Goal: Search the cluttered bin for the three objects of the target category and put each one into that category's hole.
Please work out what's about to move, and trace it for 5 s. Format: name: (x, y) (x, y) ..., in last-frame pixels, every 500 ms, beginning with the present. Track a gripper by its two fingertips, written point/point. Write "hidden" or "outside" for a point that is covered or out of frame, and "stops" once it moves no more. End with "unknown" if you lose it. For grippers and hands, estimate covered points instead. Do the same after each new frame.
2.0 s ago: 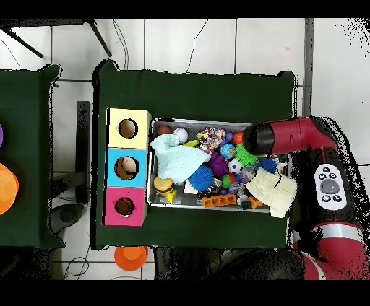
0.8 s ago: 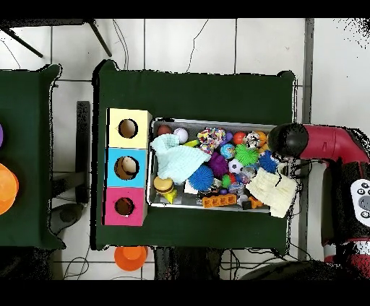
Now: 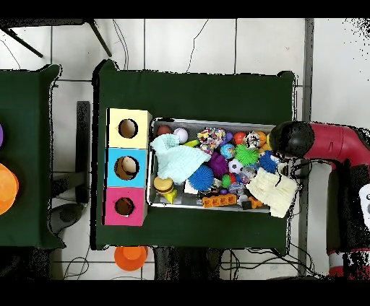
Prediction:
gripper: (283, 150)/(285, 139) (274, 151)/(276, 140) (267, 152)/(269, 141) (261, 156)/(263, 146) (263, 156)/(265, 146) (265, 155)/(267, 145) (264, 155)/(266, 145) (265, 147)/(265, 147) (265, 148)/(265, 148) (269, 152)/(269, 152) (281, 152)/(281, 152)

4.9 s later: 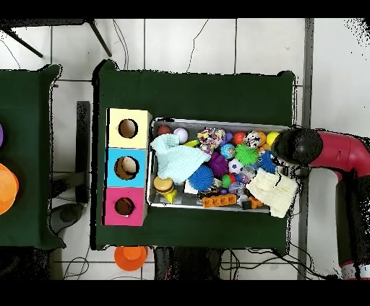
gripper: (278, 153)/(278, 153) (280, 150)/(280, 150) (273, 152)/(273, 152) (266, 160)/(268, 153) (264, 163)/(266, 153) (264, 160)/(266, 150) (263, 159)/(265, 149) stops

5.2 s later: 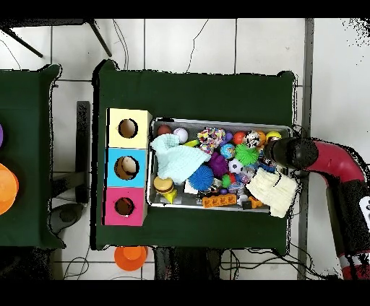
gripper: (262, 156)/(265, 146) (261, 155)/(264, 145) (260, 153)/(263, 144) (260, 153)/(263, 143) (262, 148)/(262, 145) (262, 148)/(262, 146) (262, 149)/(263, 147) (262, 150)/(263, 147) (263, 151)/(263, 149) (268, 156)/(268, 154) (271, 159)/(271, 156)

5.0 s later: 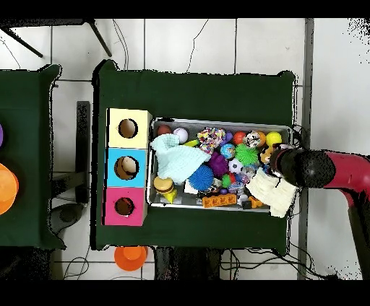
small blonde doll: (268, 155) (258, 159) (238, 159) (213, 159) (188, 160) hidden hidden hidden hidden hidden hidden
gripper: (271, 158)/(271, 156) (263, 163)/(263, 160) (243, 164)/(244, 161) (215, 162)/(215, 159) (187, 168)/(187, 165) (181, 171)/(181, 168) (175, 173)/(174, 170) (162, 177)/(162, 174) (160, 186)/(160, 183) (158, 181)/(158, 178) (158, 171)/(158, 169)

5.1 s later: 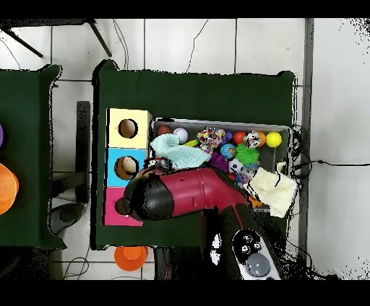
blue spiky ball: hidden hidden (186, 155) (188, 148) (193, 139) (194, 137) (194, 137) hidden hidden hidden hidden
gripper: (158, 169)/(158, 166) (169, 160)/(169, 157) (185, 158)/(185, 155) (185, 165)/(184, 152) (184, 165)/(184, 152) (186, 161)/(187, 148) (189, 151)/(193, 137) (188, 137)/(192, 124) (183, 126)/(187, 113) (177, 117)/(182, 105) (177, 114)/(181, 102)

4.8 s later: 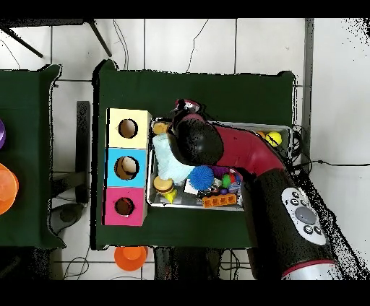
gripper: (177, 115)/(181, 103) (177, 110)/(182, 98) (177, 109)/(183, 97) (175, 113)/(180, 102) (173, 120)/(178, 108) (173, 122)/(177, 111) (170, 122)/(174, 111) (166, 126)/(170, 115) (155, 134)/(158, 123) (156, 133)/(158, 123) (162, 132)/(165, 122)

